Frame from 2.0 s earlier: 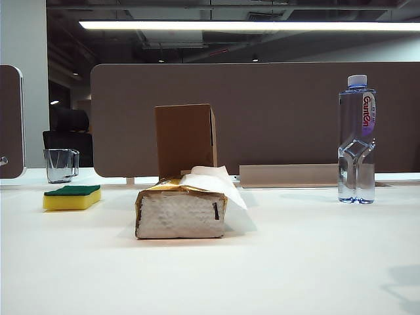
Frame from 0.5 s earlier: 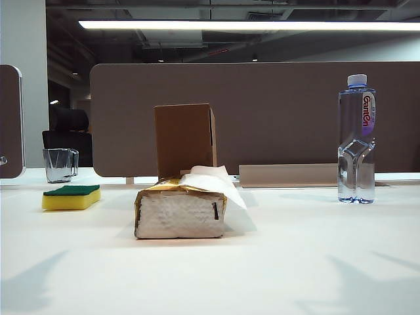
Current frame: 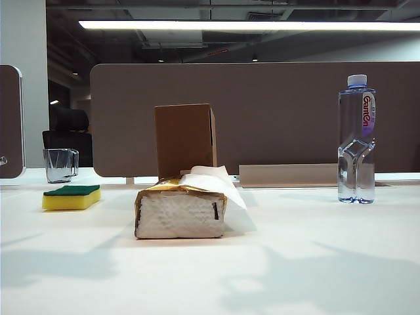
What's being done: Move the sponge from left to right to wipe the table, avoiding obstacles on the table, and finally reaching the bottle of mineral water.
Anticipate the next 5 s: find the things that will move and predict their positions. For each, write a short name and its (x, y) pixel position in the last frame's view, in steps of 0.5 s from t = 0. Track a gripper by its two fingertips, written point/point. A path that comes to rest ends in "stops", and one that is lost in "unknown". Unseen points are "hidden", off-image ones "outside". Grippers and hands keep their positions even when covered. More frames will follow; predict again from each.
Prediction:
robot's left gripper: outside (10, 46)/(55, 27) (45, 114)/(84, 98) (56, 156)/(95, 141) (54, 184)/(93, 170) (56, 196)/(88, 185) (58, 203)/(92, 191) (70, 201)/(82, 196) (73, 202)/(74, 201) (70, 204)/(72, 204) (66, 207)/(67, 207)

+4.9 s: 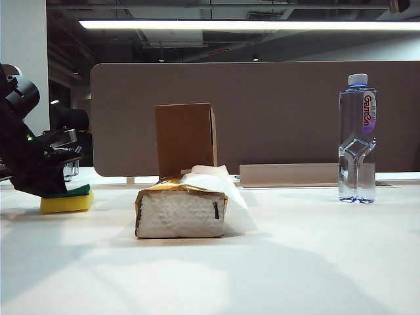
yellow and green sponge: (67, 199) (58, 202) (45, 208) (24, 217) (1, 230) (0, 242) (0, 245) (6, 249) (45, 252) (105, 254) (124, 257)
robot's left gripper: (67, 207)/(68, 206) (60, 207)/(61, 206) (47, 215)/(49, 214) (25, 225)/(26, 224) outside outside outside outside (44, 262)/(46, 261) (113, 264)/(115, 263) (121, 261)/(123, 259)

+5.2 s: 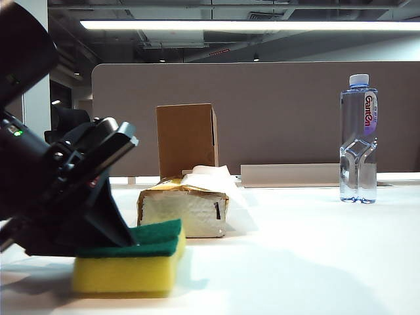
yellow and green sponge: (130, 258) (153, 258) (162, 259) (168, 259) (173, 257) stops
robot's left gripper: (133, 260)/(135, 258) (162, 252)/(164, 251) (154, 256)/(171, 245) (151, 255)/(179, 236) (172, 214)/(199, 193) (140, 202)/(166, 183) (89, 132)/(113, 114) (48, 79)/(72, 66) outside/(14, 23) outside outside

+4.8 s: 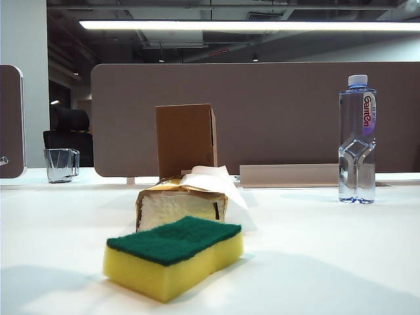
yellow and green sponge: (173, 257) (173, 257) (173, 257) (173, 257) (173, 257) (167, 257) (150, 258) (143, 258) (148, 255) (154, 252) (169, 253)
robot's right gripper: outside (366, 13)/(409, 88) (242, 103)/(318, 182) (202, 169)/(271, 230) (173, 217)/(243, 274) (159, 214)/(221, 270) (151, 217)/(208, 271) (148, 232)/(200, 278) (186, 268)/(192, 272) (189, 270)/(191, 271) (198, 274)/(200, 276)

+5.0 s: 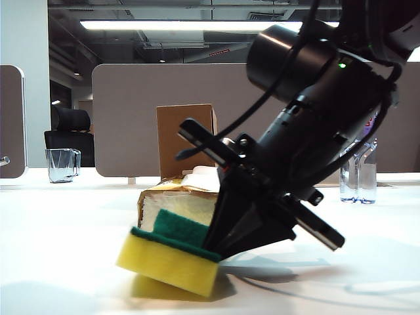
yellow and green sponge: (171, 253) (233, 250) (288, 247) (343, 245) (401, 241) (413, 239) (419, 238) (419, 233) (412, 222) (396, 212) (386, 205)
robot's right gripper: (203, 273)/(206, 275) (252, 268)/(255, 269) (300, 273)/(303, 275) (353, 270)/(356, 272) (419, 268)/outside outside outside outside outside (416, 236)/(418, 237) (401, 225)/(403, 226)

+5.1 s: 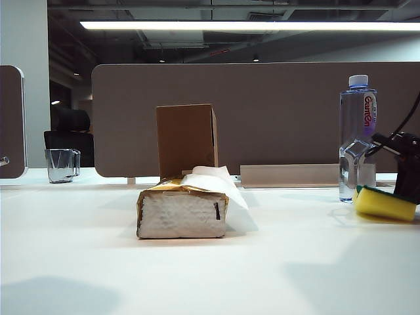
robot's right gripper: (398, 224)/(400, 225) (395, 222)/(396, 223) (393, 208)/(414, 218) (388, 196)/(419, 211) (385, 157)/(414, 171) (400, 66)/(407, 69) outside outside outside outside outside

